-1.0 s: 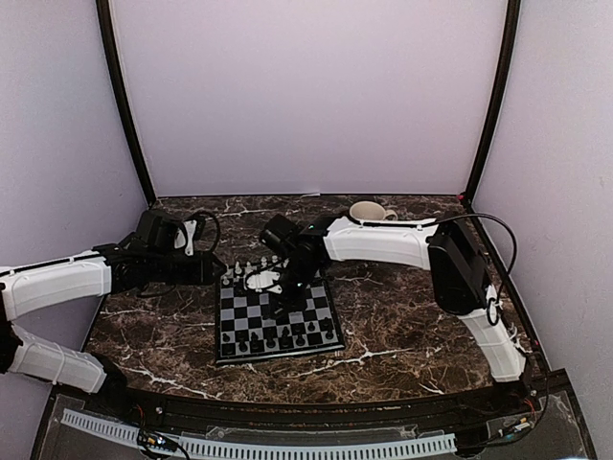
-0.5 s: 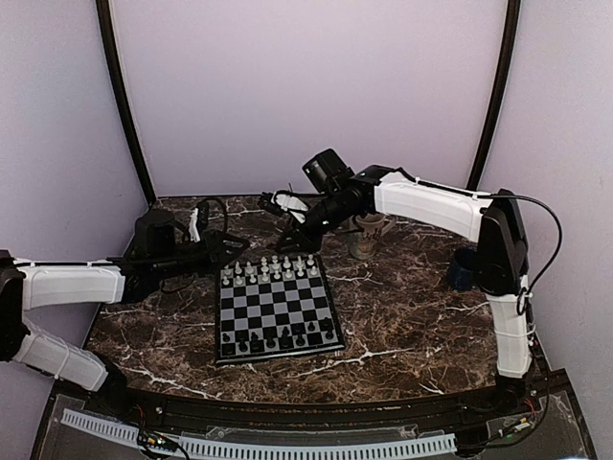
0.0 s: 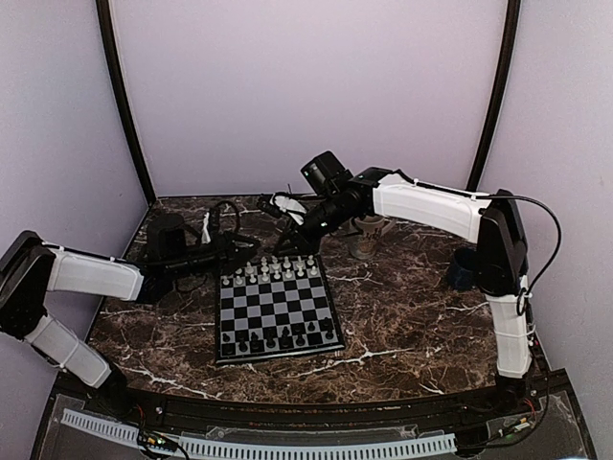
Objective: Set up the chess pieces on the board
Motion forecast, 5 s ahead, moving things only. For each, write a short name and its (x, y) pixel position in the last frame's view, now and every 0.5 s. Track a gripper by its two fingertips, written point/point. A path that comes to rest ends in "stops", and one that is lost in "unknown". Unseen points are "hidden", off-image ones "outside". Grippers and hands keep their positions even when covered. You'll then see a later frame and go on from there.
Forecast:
robot's left gripper: (256, 252)/(259, 244) (269, 252)/(270, 247) (272, 251)/(272, 249) (288, 234)/(290, 234) (313, 286)/(314, 288) (313, 330)/(314, 334) (313, 331)/(314, 334) (314, 335)/(315, 338) (315, 332)/(316, 336) (315, 329)/(317, 338) (318, 300)/(323, 310)
robot's right gripper: (276, 253)/(277, 249) (276, 254)/(278, 250) (280, 259)/(282, 252) (349, 249)/(352, 243) (367, 258)/(369, 252) (366, 257)/(368, 251) (366, 257)/(368, 251) (366, 257)/(368, 251) (366, 257)/(368, 251) (366, 258)/(367, 251) (369, 236)/(371, 230)

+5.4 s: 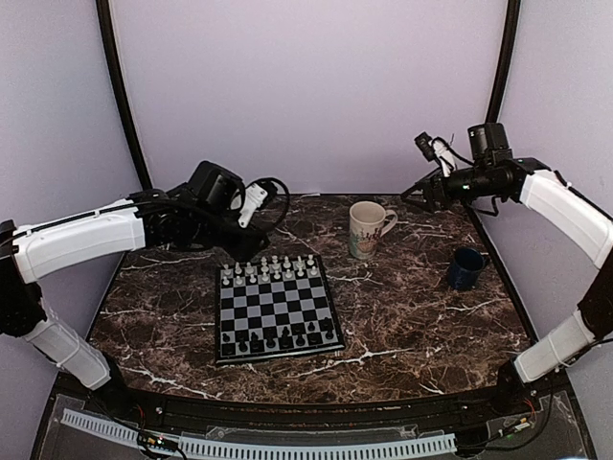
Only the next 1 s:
robot's left gripper: (254, 232)/(269, 244) (172, 193)/(212, 196) (161, 192)/(201, 192)
robot's right gripper: (402, 197)/(416, 187) (449, 156)/(480, 157) (450, 165)/(481, 165)

